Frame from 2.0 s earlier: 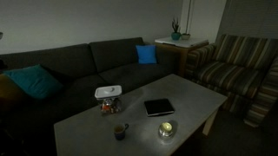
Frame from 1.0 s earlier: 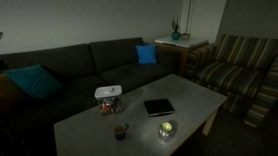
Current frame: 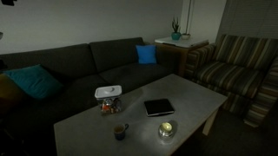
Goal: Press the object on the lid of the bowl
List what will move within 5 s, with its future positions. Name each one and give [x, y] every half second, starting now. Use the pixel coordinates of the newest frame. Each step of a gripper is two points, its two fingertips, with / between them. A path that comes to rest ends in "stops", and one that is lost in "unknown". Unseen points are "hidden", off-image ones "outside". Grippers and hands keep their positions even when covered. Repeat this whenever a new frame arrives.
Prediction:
gripper: [13, 4]/[15, 0] [24, 6]/[21, 1] [58, 34]/[50, 27] [65, 44]/[57, 37] [78, 50]/[67, 44] [91, 71]/[80, 67] [92, 72]/[81, 68] [98, 79]/[87, 75] [106, 82]/[97, 80] [109, 80]/[106, 80] [114, 81]/[114, 81]

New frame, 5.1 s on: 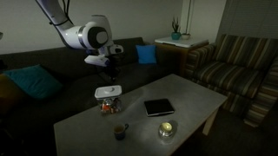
gripper: [115, 81]/[114, 81] [109, 85]/[109, 85] [108, 88]/[108, 88] [109, 87]/[109, 87] [110, 86]/[109, 86] [111, 89]/[111, 89] [111, 91]/[111, 91] [111, 91]/[111, 91] [108, 89]/[108, 89] [106, 78]/[106, 78] [107, 77]/[104, 76]

